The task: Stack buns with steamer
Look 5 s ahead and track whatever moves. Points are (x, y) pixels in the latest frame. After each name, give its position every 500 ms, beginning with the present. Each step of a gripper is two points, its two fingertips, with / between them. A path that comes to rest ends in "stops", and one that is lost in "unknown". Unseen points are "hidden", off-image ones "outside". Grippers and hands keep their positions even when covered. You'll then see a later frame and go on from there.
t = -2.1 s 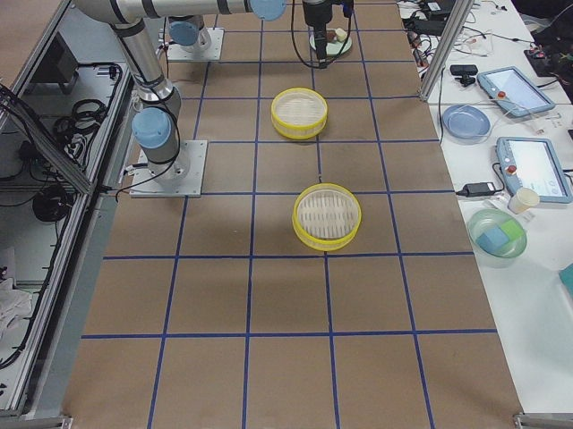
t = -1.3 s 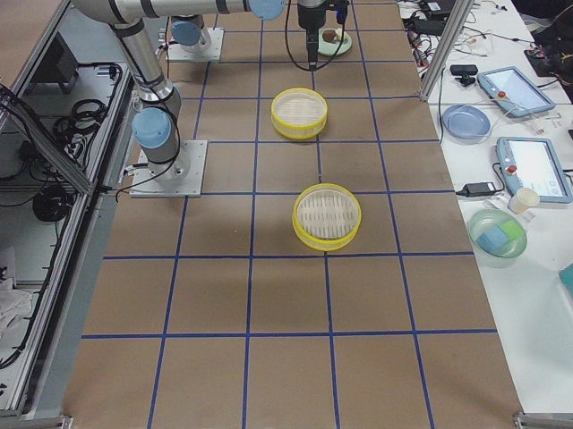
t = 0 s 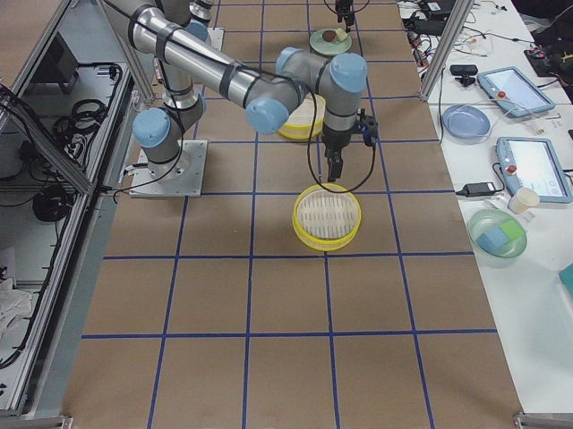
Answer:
yellow steamer tray: (327, 216) (327, 216) (327, 216) (326, 217) (323, 218) (320, 210) (317, 199) (314, 188) (309, 172) (306, 147) (303, 123)
white bun: (341, 34) (341, 34) (341, 34) (341, 33) (340, 31) (329, 50) (314, 75) (303, 93) hidden hidden hidden
robot's left gripper: (341, 25)/(348, 34) (335, 33)/(343, 42) (337, 36)/(341, 40) (340, 32)/(341, 33) (339, 30)/(340, 31) (326, 57)/(327, 58) (307, 81)/(308, 82) (298, 90)/(302, 94) (302, 74)/(311, 85) (328, 36)/(335, 45) (329, 10)/(334, 19)
robot's right gripper: (329, 159)/(332, 182) (336, 217)/(341, 242) (331, 232)/(336, 255) (328, 236)/(332, 254) (329, 245)/(330, 247) (330, 243)/(330, 245) (321, 220)/(321, 223) (317, 216)/(318, 219) (314, 196)/(314, 199) (315, 163)/(315, 165) (306, 130)/(305, 131)

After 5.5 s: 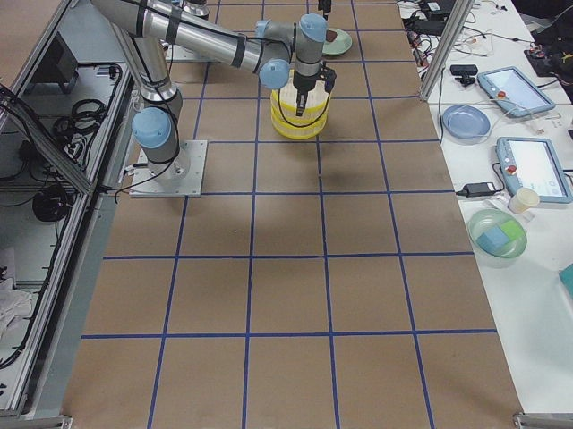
brown bun: (329, 36) (329, 36) (329, 36) (330, 36) (331, 36) (331, 35) (331, 29) (331, 23) (330, 19) (329, 16) hidden
robot's left gripper: (321, 12)/(326, 21) (327, 19)/(331, 28) (326, 26)/(330, 35) (328, 30)/(332, 38) (328, 34)/(331, 41) (329, 38)/(330, 40) (330, 36)/(331, 37) (330, 27)/(330, 28) (328, 21)/(329, 23) (327, 18)/(328, 19) (322, 24)/(323, 25)
robot's right gripper: (299, 114)/(299, 116) (299, 114)/(299, 116) (298, 116)/(298, 118) (298, 117)/(298, 118) (300, 117)/(300, 118) (302, 117)/(301, 118) (301, 118)/(301, 120) (300, 120)/(300, 122) (300, 120)/(300, 125) (310, 106)/(309, 121) (315, 71)/(313, 88)

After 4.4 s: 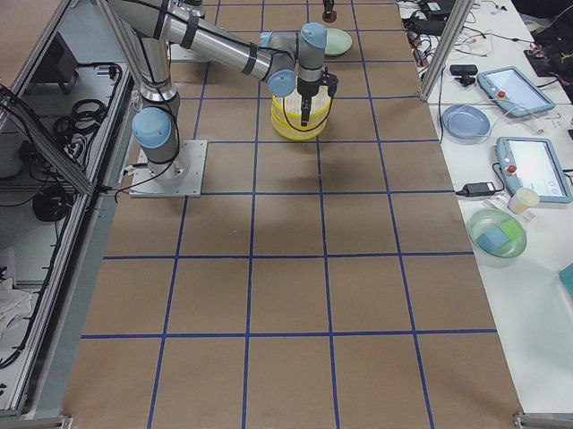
brown bun: (329, 16) hidden hidden hidden (295, 86) stops
robot's left gripper: (328, 19)/(328, 20) (324, 20)/(325, 21) (315, 39)/(316, 40) (304, 60)/(304, 61) (298, 72)/(301, 77) (296, 68)/(303, 77) (306, 49)/(312, 58) (316, 5)/(319, 14) outside outside outside
robot's right gripper: (305, 112)/(304, 125) (316, 83)/(315, 100) (314, 46)/(312, 64) (309, 38)/(308, 56) stops

